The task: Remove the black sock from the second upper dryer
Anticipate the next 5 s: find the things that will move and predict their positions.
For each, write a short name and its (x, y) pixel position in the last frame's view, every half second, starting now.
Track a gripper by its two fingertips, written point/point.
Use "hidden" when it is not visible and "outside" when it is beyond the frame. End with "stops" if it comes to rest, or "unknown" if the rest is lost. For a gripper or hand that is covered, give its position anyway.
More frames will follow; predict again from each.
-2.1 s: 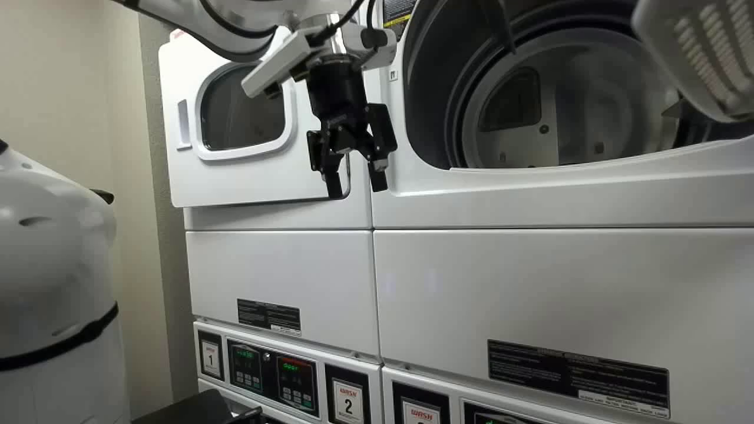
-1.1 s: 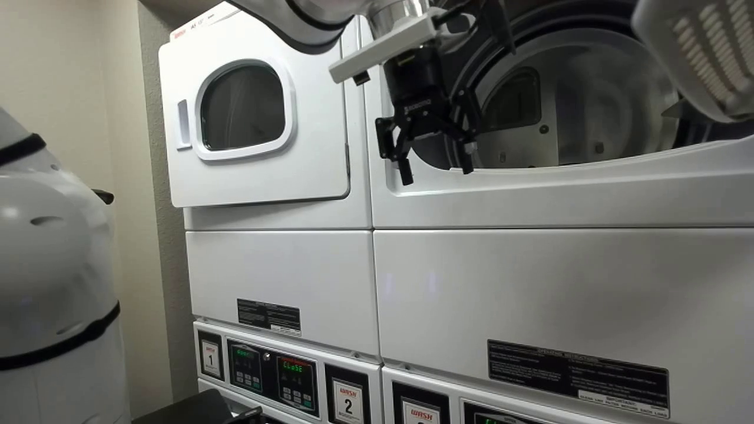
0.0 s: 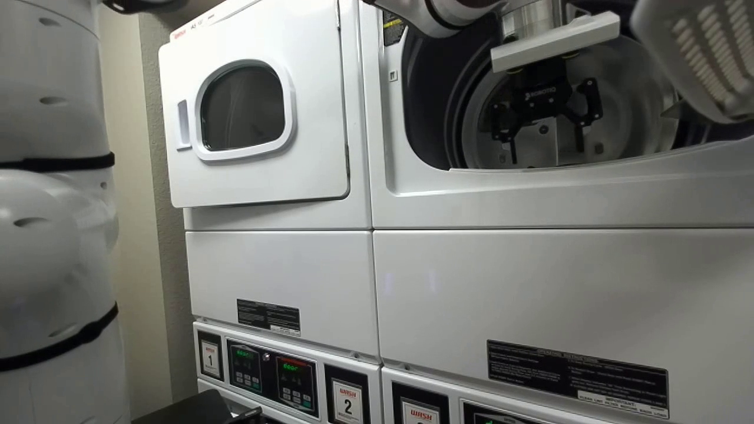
gripper: (577, 151)/(518, 162) (602, 161)/(539, 170) (602, 160)/(541, 168) (604, 176)/(544, 181) (590, 189)/(562, 191) (579, 189)/(575, 190) (582, 157)/(576, 158) (585, 114)/(575, 116) (601, 117)/(552, 127) (610, 135)/(545, 147) (613, 163)/(548, 171)

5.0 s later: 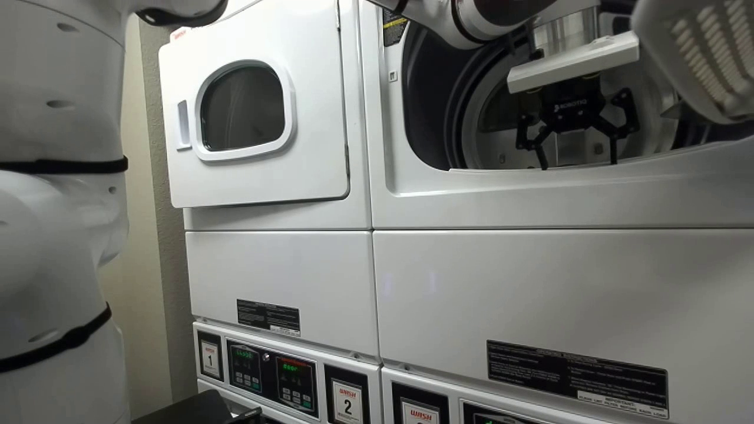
black sock: hidden hidden hidden hidden hidden hidden hidden hidden (593, 174) (585, 154) (557, 148)
gripper: (613, 163)/(548, 171) (613, 163)/(549, 171) (601, 162)/(541, 170) (603, 176)/(544, 183) (610, 184)/(549, 191) (603, 187)/(569, 192) (597, 186)/(592, 187) (597, 186)/(591, 187) (591, 178)/(585, 179) (576, 132)/(569, 133) (559, 99)/(552, 100)

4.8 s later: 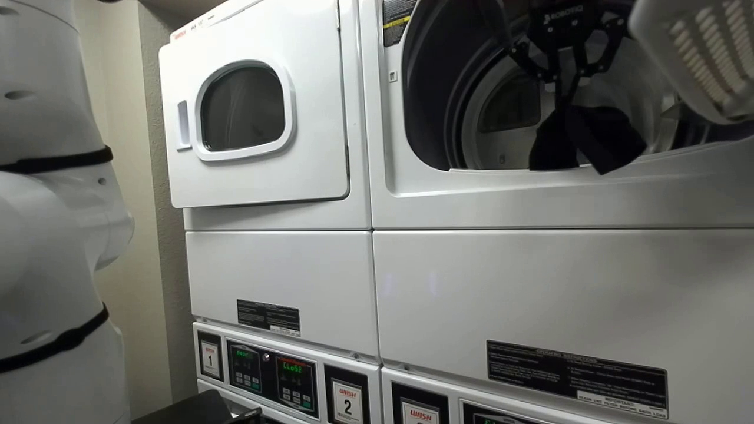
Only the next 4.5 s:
black sock: (580, 143) (523, 157) (480, 200) (474, 233) (430, 265) (385, 288) (364, 380) hidden hidden hidden
gripper: (571, 107)/(564, 109) (520, 113)/(513, 113) (499, 132)/(492, 132) (487, 173)/(479, 172) (437, 214)/(431, 211) (387, 242)/(382, 239) (364, 261)/(354, 257) (380, 268)/(340, 253) (426, 246)/(370, 232) (478, 186)/(413, 181)

